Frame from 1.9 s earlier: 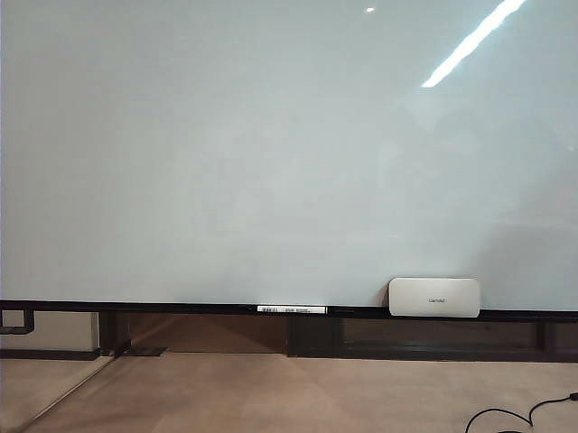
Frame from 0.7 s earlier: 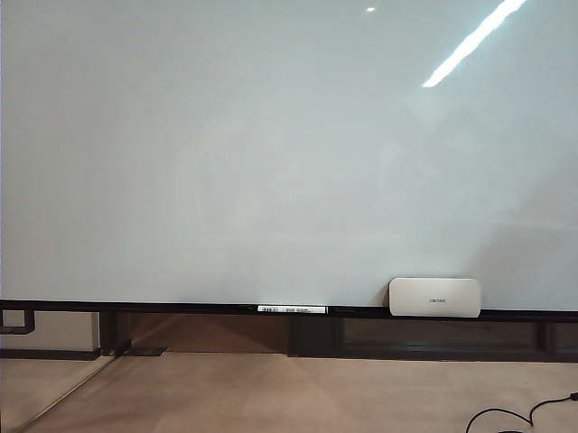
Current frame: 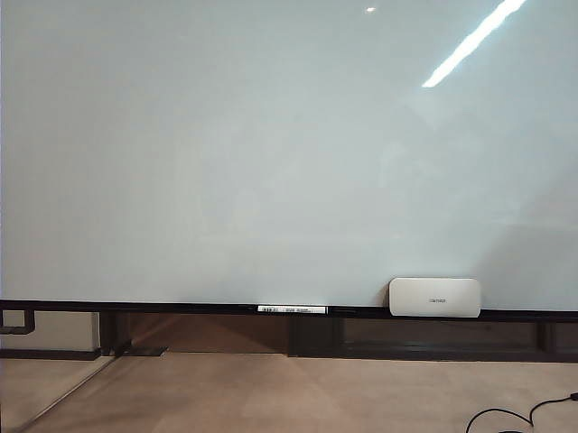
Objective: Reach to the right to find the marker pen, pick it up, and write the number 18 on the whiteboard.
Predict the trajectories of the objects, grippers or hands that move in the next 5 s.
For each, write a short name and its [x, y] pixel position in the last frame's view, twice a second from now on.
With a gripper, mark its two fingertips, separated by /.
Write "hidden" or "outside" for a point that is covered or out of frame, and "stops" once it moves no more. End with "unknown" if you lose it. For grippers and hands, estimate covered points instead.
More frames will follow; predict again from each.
white marker pen: hidden hidden hidden hidden hidden hidden hidden [509, 78] [441, 74] [334, 48] [292, 26]
robot's right gripper: outside outside outside outside outside outside outside outside [440, 72]/[448, 74] [345, 45]/[353, 49] [299, 25]/[308, 28]

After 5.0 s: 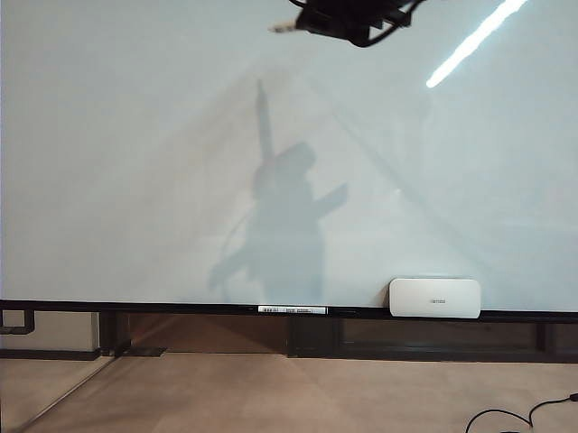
white marker pen: [292, 26] [292, 14] [292, 9] [292, 9] [292, 8] [293, 8] [296, 12] [297, 19] [293, 39] [292, 75] [294, 58]
robot's right gripper: [299, 26]/[308, 29] [299, 17]/[308, 19] [299, 8]/[308, 10] [298, 8]/[308, 10] [296, 8]/[305, 9] [301, 12]/[310, 13] [305, 15]/[314, 16] [308, 21]/[317, 22] [306, 46]/[315, 46] [304, 84]/[312, 84] [301, 88]/[310, 88]

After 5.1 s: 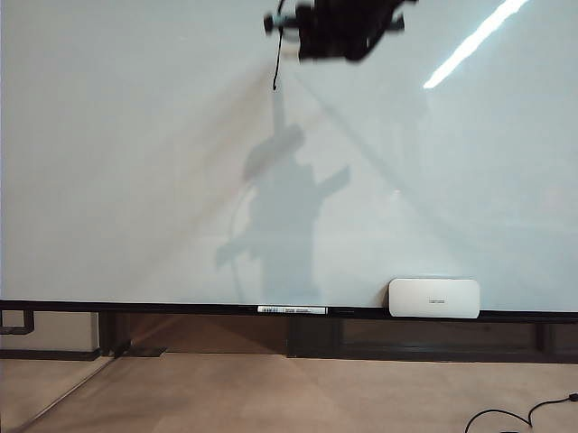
white marker pen: [294, 54] [306, 30] [309, 22] [314, 14] [322, 16] [324, 18] [322, 46] [317, 76] hidden [331, 20] [324, 14]
robot's right gripper: [301, 57]/[310, 57] [314, 38]/[324, 37] [318, 29]/[328, 28] [324, 20]/[333, 19] [332, 22]/[341, 21] [333, 23]/[342, 22] [333, 52]/[342, 51] [328, 91]/[337, 89] [334, 1]/[343, 0] [341, 23]/[350, 22] [334, 23]/[342, 22]

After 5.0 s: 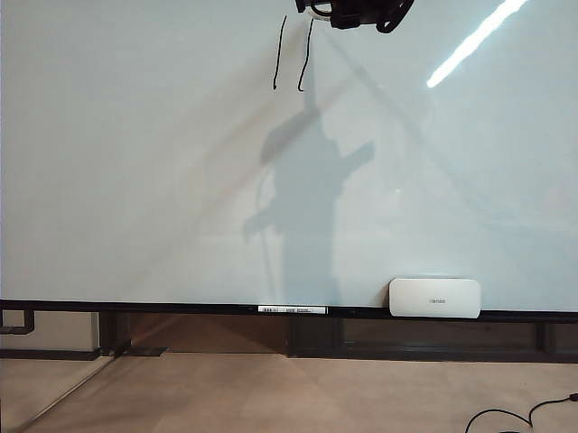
white marker pen: [324, 14] [327, 11] [325, 13] [330, 15] [337, 18] [347, 20] [353, 44] [359, 79] [353, 92] [332, 67] [318, 57]
robot's right gripper: [334, 23]/[342, 22] [336, 19]/[345, 18] [333, 26]/[342, 24] [339, 27]/[348, 25] [346, 28]/[355, 26] [364, 35]/[373, 32] [368, 59]/[377, 57] [374, 103]/[382, 101] [372, 127]/[381, 124] [334, 80]/[343, 79] [329, 89]/[338, 87]

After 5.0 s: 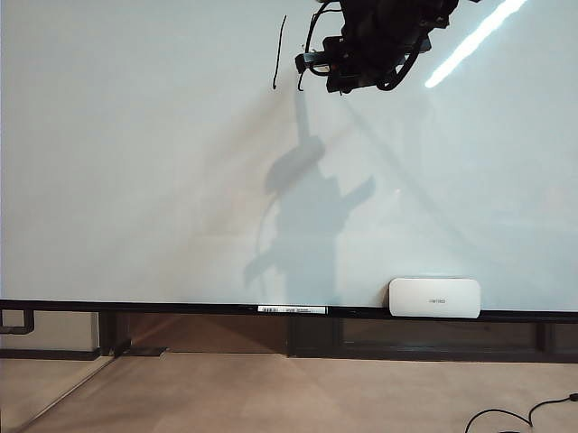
white marker pen: [318, 57] [315, 55] [318, 61] [319, 61] [322, 60] [326, 60] [343, 58] hidden [310, 80] [315, 89] [314, 97]
robot's right gripper: [330, 88]/[339, 87] [324, 86]/[332, 85] [329, 93]/[337, 91] [330, 92]/[338, 90] [332, 92]/[340, 90] [340, 92]/[348, 90] [357, 95]/[365, 93] [362, 87]/[371, 84] [317, 113]/[325, 111] [326, 116]/[334, 114] [325, 128]/[334, 126]

